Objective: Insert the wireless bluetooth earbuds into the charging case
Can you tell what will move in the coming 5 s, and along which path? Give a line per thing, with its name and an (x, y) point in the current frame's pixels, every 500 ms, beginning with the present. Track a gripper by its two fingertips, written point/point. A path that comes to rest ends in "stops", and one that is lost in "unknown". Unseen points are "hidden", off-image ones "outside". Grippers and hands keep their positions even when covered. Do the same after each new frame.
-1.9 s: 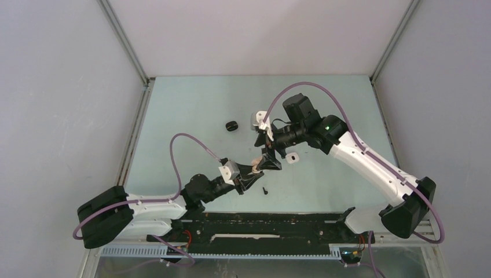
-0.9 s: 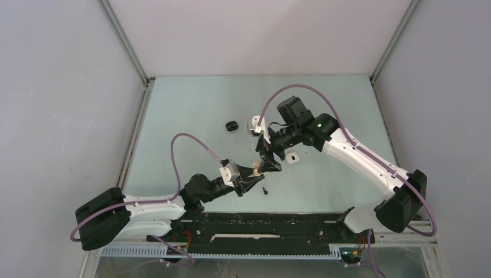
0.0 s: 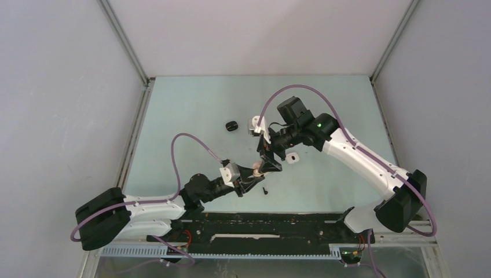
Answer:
pink charging case: (257, 169) (247, 163) (236, 156) (227, 152) (224, 154) (223, 155) (223, 156) (223, 156) (226, 155) (231, 155) (236, 154)
robot's left gripper: (263, 172)/(265, 176) (264, 174)/(265, 178) (261, 169)/(263, 172) (233, 156)/(236, 159) (229, 159)/(232, 162) (229, 159)/(232, 162) (228, 159)/(231, 162) (228, 159)/(231, 162) (228, 159)/(231, 162) (231, 159)/(234, 162) (238, 158)/(242, 161)
robot's right gripper: (259, 170)/(257, 151) (261, 167)/(260, 149) (273, 153)/(273, 136) (253, 149)/(254, 144) (236, 150)/(236, 144) (236, 158)/(235, 152) (230, 162)/(228, 156) (229, 168)/(227, 162) (229, 167)/(228, 165) (258, 151)/(259, 148) (279, 112)/(280, 108)

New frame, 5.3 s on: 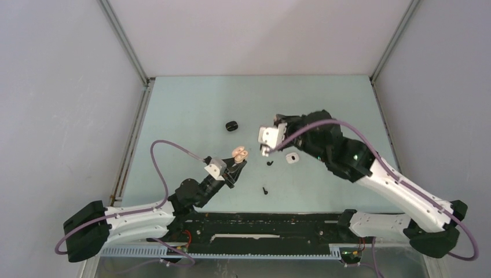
pink charging case: (239, 154) (239, 155) (240, 157) (240, 157) (242, 158) (245, 160) (245, 162) (245, 164) (246, 166) (246, 167) (248, 169)
robot's left gripper: (242, 157)/(246, 160) (244, 157)/(247, 161) (245, 160)/(248, 163) (245, 160)/(247, 163) (246, 160)/(249, 164) (249, 162)/(252, 166) (249, 163)/(252, 167) (250, 164)/(252, 168) (252, 168)/(254, 171) stops
robot's right gripper: (276, 119)/(277, 115) (255, 149)/(256, 146) (246, 148)/(247, 146) (246, 150)/(246, 150) (247, 150)/(247, 150) (259, 122)/(262, 113) (258, 169)/(259, 162) (253, 171)/(253, 161) (251, 170)/(252, 161) (252, 167)/(252, 162) (253, 173)/(253, 166)

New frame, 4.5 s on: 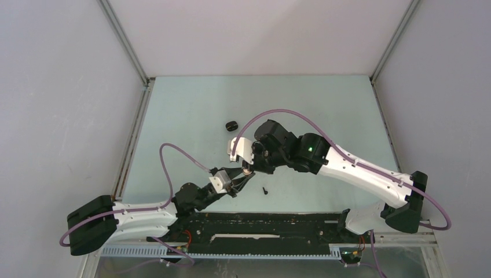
pink charging case: (246, 167) (248, 170) (248, 170) (249, 170) (251, 169) (253, 171) stops
robot's left gripper: (252, 168)/(255, 172) (253, 171)/(256, 175) (254, 171)/(256, 175) (253, 171)/(256, 175) (254, 171)/(257, 174) (257, 174)/(259, 178) stops
robot's right gripper: (252, 167)/(252, 162) (253, 173)/(253, 167) (256, 173)/(255, 167) (257, 171)/(257, 168) (262, 169)/(262, 166) (256, 176)/(256, 173) (257, 173)/(256, 170) (258, 175)/(257, 172) (259, 175)/(258, 173) (260, 176)/(259, 172) (263, 183)/(259, 171)

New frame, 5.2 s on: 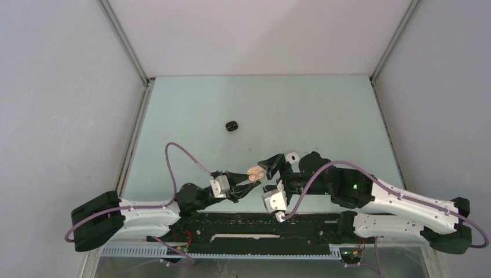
pink charging case: (256, 173) (256, 175) (257, 176) (257, 177) (258, 177) (259, 177) (256, 175) (262, 157) (256, 151) hidden (251, 154)
robot's left gripper: (259, 176)/(261, 181) (260, 177)/(261, 182) (260, 179)/(262, 183) (261, 179)/(262, 183) (262, 180)/(263, 185) (261, 180)/(263, 184) (261, 175)/(263, 179) (263, 161)/(266, 164) (254, 156)/(257, 156) (251, 159)/(255, 158) (234, 156)/(244, 156)
robot's right gripper: (264, 186)/(258, 164) (265, 182)/(261, 154) (264, 181)/(263, 153) (262, 179)/(262, 152) (260, 179)/(260, 152) (266, 190)/(262, 163) (270, 198)/(263, 172) (301, 152)/(311, 133) (299, 154)/(311, 140) (294, 151)/(305, 137) (294, 151)/(305, 137)

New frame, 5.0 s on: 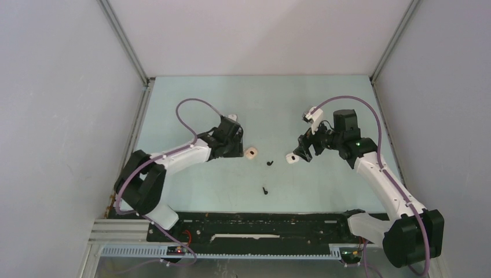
black charging case: hidden (232, 126) (232, 126) (232, 127) (233, 134) (235, 140) (233, 143) (239, 149) (262, 156) (276, 167) (280, 173)
robot's left gripper: (232, 153)/(242, 153) (226, 114)/(237, 113) (226, 118)/(238, 118) (226, 119)/(236, 117) (229, 132)/(238, 132) (231, 138)/(242, 139) (231, 140)/(241, 141) (230, 149)/(239, 150) (262, 150)/(269, 152) (280, 165)/(283, 169) (286, 171)/(287, 174)
robot's right gripper: (294, 151)/(305, 137) (295, 151)/(306, 136) (295, 151)/(306, 136) (296, 152)/(307, 137) (297, 152)/(308, 139) (297, 153)/(308, 139) (297, 153)/(308, 139) (297, 154)/(307, 140) (297, 167)/(301, 151) (292, 182)/(289, 163) (289, 179)/(287, 159)

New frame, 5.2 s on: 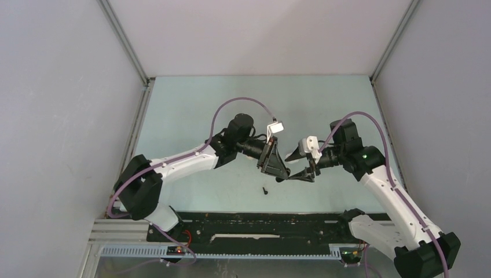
black charging case: (282, 176) (280, 175) (281, 167) (284, 162) (286, 159) (287, 162) (286, 174) (283, 181) (283, 180) stops
robot's left gripper: (288, 174)/(288, 178) (287, 179)/(287, 181) (269, 144)/(273, 149) (265, 154)/(271, 165) (280, 158)/(283, 167) (287, 160)/(288, 162) (284, 180)/(285, 183) (281, 181)/(282, 184) (281, 180)/(282, 183) (282, 180)/(282, 183) (275, 178)/(278, 189)
robot's right gripper: (287, 177)/(284, 161) (284, 182)/(282, 175) (286, 172)/(285, 166) (289, 162)/(288, 158) (290, 162)/(289, 158) (290, 162)/(289, 158) (291, 171)/(291, 159) (289, 181)/(287, 172) (286, 182)/(285, 177) (285, 184)/(283, 177) (285, 177)/(285, 174)

